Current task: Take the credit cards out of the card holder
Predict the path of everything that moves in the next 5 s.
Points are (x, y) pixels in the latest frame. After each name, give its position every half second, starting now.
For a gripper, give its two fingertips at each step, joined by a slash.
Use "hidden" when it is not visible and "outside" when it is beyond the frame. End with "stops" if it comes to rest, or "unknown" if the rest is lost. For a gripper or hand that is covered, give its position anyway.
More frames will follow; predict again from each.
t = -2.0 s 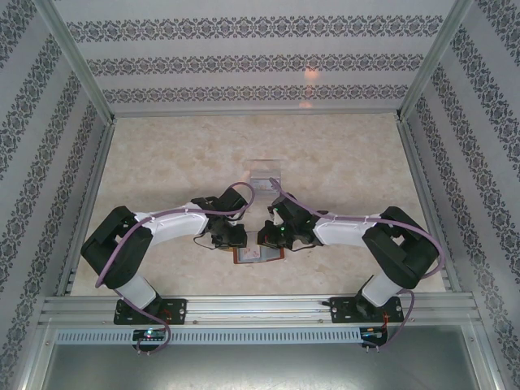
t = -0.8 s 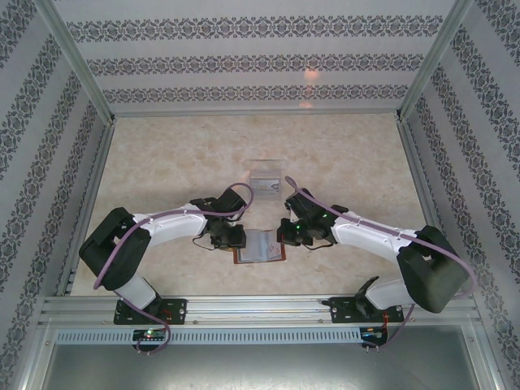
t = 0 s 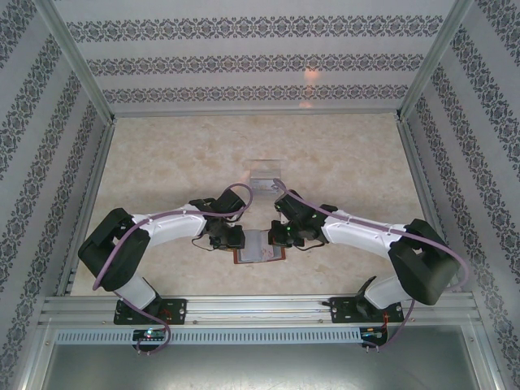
pale pink credit card: (268, 245) (277, 233) (293, 219) (292, 213) (276, 202) (270, 190) (267, 178) (266, 170) (266, 174) stops
robot's right gripper: (271, 241)/(271, 242) (281, 227)/(282, 227) (299, 212)/(299, 212) (295, 206)/(296, 206) (279, 200)/(279, 200) (269, 187)/(269, 187) (267, 172)/(268, 171) (265, 168)/(265, 168) (266, 176)/(267, 172) (262, 159)/(264, 153) (262, 167)/(267, 162)

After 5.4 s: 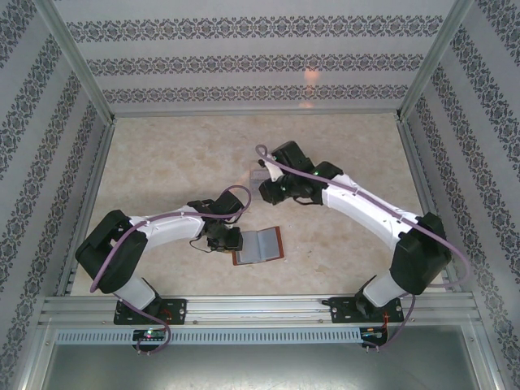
robot's left gripper: (233, 249)/(239, 249) (235, 248)/(240, 248) (239, 247)/(244, 247) (240, 247)/(243, 247) (239, 248)/(243, 247) (239, 248)/(243, 247) (239, 247)/(243, 247) (239, 247)/(243, 247) (237, 248)/(240, 248) (242, 246)/(245, 246) (246, 247)/(248, 246)
robot's right gripper: (263, 192)/(268, 189) (256, 204)/(261, 204) (258, 224)/(262, 224) (248, 243)/(250, 244) (250, 248)/(252, 249) (253, 244)/(264, 246) (268, 245)/(281, 245) (282, 247)/(295, 245) (282, 241)/(288, 241) (262, 237)/(264, 237) (271, 246)/(272, 246)

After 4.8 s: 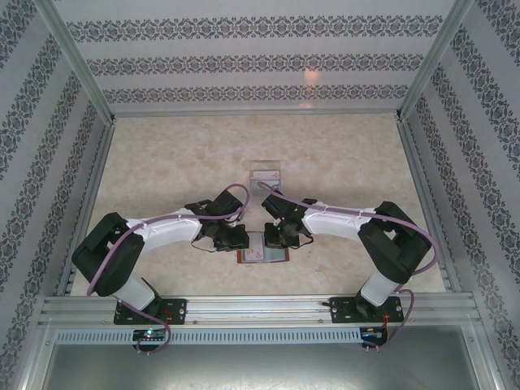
pale pink credit card: (254, 247) (254, 247) (254, 247) (254, 247) (257, 247) (258, 247) (259, 247) (259, 247) (259, 247) (259, 247) (268, 247)
robot's right gripper: (270, 245)/(271, 246) (268, 244)/(270, 244) (258, 242)/(260, 242) (257, 243)/(263, 244) (259, 243)/(266, 244) (261, 242)/(269, 243) (264, 245)/(271, 246) (263, 245)/(269, 246) (264, 245)/(267, 246) (267, 244)/(267, 244) (279, 243)/(279, 243)

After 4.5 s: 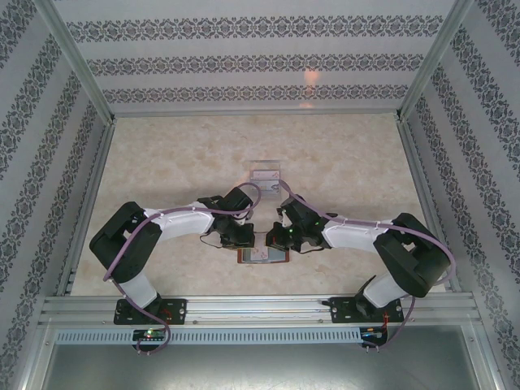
pale pink credit card: (259, 247) (268, 247) (274, 246) (274, 246) (273, 246) (271, 225) (269, 198) (267, 171) stops
robot's left gripper: (250, 247)/(251, 247) (250, 247)/(251, 247) (250, 247)/(251, 247) (250, 247)/(251, 247) (247, 246)/(250, 246) (236, 244)/(239, 244) stops
robot's right gripper: (267, 244)/(267, 244) (279, 243)/(279, 244) (281, 242)/(281, 242) (272, 242)/(273, 243) (273, 243)/(273, 243) (278, 216)/(278, 216) (274, 189)/(274, 189) (269, 174)/(269, 174) (266, 172)/(266, 172) (269, 174)/(269, 169) (271, 164)/(273, 160)

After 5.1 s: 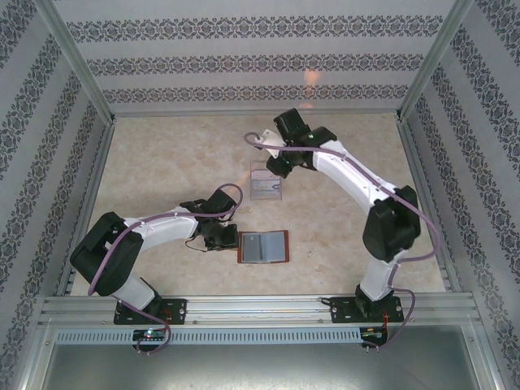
robot's right gripper: (272, 167)/(275, 164) (262, 208)/(264, 208) (252, 234)/(254, 234) (243, 248)/(251, 248) (255, 247)/(268, 246) (271, 246)/(275, 245) (275, 248)/(282, 247) (278, 247)/(289, 245) (277, 238)/(284, 237) (260, 240)/(263, 241) (257, 246)/(262, 246)

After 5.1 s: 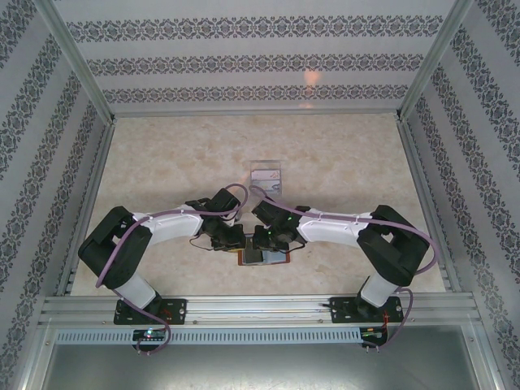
black credit card: (253, 249) (254, 249) (256, 249) (256, 249) (256, 249) (256, 249) (263, 249) (269, 249) stops
robot's right gripper: (257, 246)/(262, 247) (257, 245)/(264, 246) (259, 244)/(267, 245) (259, 245)/(265, 245) (260, 246)/(263, 246) (262, 245)/(262, 245) (272, 243)/(272, 243) (278, 244)/(278, 244) (276, 243)/(277, 243) stops

